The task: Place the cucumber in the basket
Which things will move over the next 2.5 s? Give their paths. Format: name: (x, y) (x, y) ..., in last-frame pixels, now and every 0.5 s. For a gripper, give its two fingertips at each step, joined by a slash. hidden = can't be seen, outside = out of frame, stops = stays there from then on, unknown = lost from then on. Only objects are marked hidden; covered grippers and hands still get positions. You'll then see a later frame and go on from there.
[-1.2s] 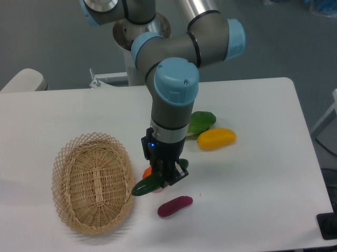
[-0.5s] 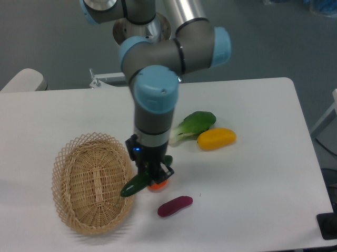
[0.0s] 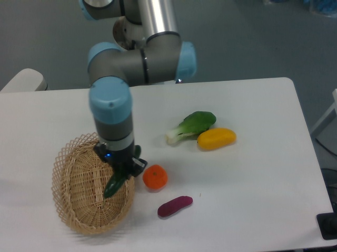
dark green cucumber: (122, 172) (106, 172) (96, 177) (94, 179) stops
gripper: (126, 176)/(118, 172) (111, 175)/(102, 173) (101, 182)/(91, 179) (99, 184)/(88, 180) (109, 194)/(83, 183) (169, 205)/(141, 190)

